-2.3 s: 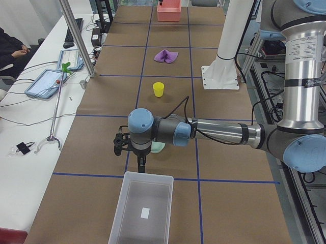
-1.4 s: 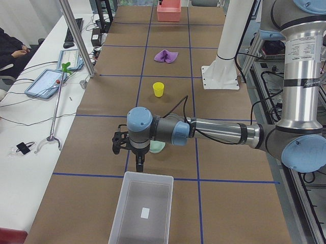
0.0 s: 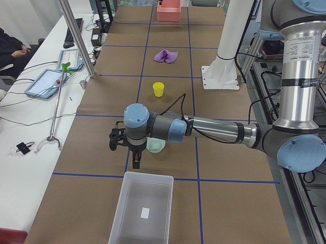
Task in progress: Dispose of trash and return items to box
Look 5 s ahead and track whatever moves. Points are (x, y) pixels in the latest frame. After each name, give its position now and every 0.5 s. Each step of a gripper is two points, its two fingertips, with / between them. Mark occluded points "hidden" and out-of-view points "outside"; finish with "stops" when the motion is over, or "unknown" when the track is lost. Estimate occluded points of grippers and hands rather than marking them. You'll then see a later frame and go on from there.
yellow cup: (158, 89) hidden hidden hidden hidden (158, 89) (158, 89) (156, 91) (151, 95) (145, 99) (141, 116)
robot's left gripper: (137, 166)/(138, 148) (135, 166)/(137, 148) (134, 144)/(134, 128) (143, 105)/(141, 92) (156, 95)/(153, 83) (162, 95)/(160, 84) (162, 97)/(160, 87) (161, 94)/(161, 91) (159, 85)/(159, 85) (147, 95)/(147, 94) (140, 121)/(140, 121)
robot's right gripper: (160, 5)/(161, 2) (160, 5)/(161, 2) (160, 6)/(161, 2) (160, 6)/(161, 2) (160, 6)/(161, 2) (160, 6)/(161, 3) (160, 6)/(161, 3) (160, 6)/(161, 3) (160, 6)/(161, 2) (160, 7)/(160, 4) (158, 12)/(158, 10)

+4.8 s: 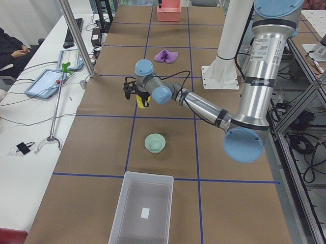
yellow cup: (143, 101) (139, 132) (136, 163) (136, 180) (139, 184) (142, 187) (144, 190) stops
robot's left gripper: (144, 107)/(144, 107) (134, 137)/(134, 136) (131, 172)/(131, 172) (134, 191)/(134, 190) (138, 190)/(138, 189) (146, 195)/(146, 193) (144, 198)/(144, 184) (128, 180)/(128, 160) (124, 162)/(124, 143) (124, 160)/(124, 141) (127, 154)/(127, 137)
robot's right gripper: (159, 9)/(159, 7) (157, 16)/(156, 13) (156, 25)/(156, 21) (157, 31)/(157, 28) (160, 37)/(159, 33) (162, 41)/(161, 37) (162, 45)/(162, 40) (164, 50)/(163, 45) (167, 55)/(166, 50) (167, 57)/(167, 55) (162, 50)/(162, 50)

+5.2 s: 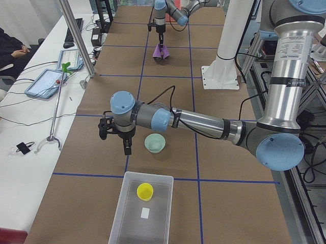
light green bowl: (155, 143) (155, 143) (155, 143) (155, 143) (155, 143) (153, 132) (148, 119) (141, 121) (132, 138) (127, 160) (133, 193)
purple cloth: (161, 52) (156, 34) (156, 25) (156, 16) (156, 8) (160, 1) (162, 1) (164, 3) (167, 7) (169, 10) (169, 10)
robot's left gripper: (131, 152)/(130, 135) (147, 153)/(146, 138) (151, 157)/(151, 143) (152, 158)/(152, 145) (152, 154)/(152, 148) (154, 141)/(154, 141) (150, 123)/(150, 123) (143, 120)/(143, 120) (133, 134)/(133, 133) (128, 171)/(128, 170) (142, 207)/(142, 206)
robot's right gripper: (160, 46)/(160, 46) (156, 28)/(156, 28) (152, 14)/(152, 14) (154, 7)/(154, 7) (156, 3)/(156, 3) outside outside outside outside outside outside

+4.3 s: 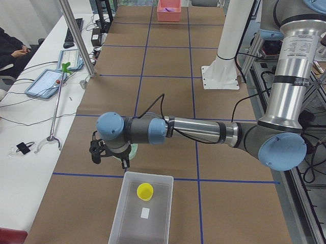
light green bowl: (125, 149) (131, 182) (137, 215) (136, 224) (134, 227) (136, 228) (139, 230) stops
robot's left gripper: (127, 157)/(127, 157) (137, 198)/(137, 197) (146, 228)/(146, 227) outside (143, 242)/(142, 241) (143, 236)/(143, 235) (144, 239)/(139, 226) (132, 230)/(127, 207) (122, 188)/(121, 168) (132, 164)/(131, 146) (143, 170)/(142, 152)
robot's right gripper: outside outside outside outside outside outside outside (160, 1)/outside (163, 2)/outside (165, 4)/(165, 0) (165, 5)/(166, 1)

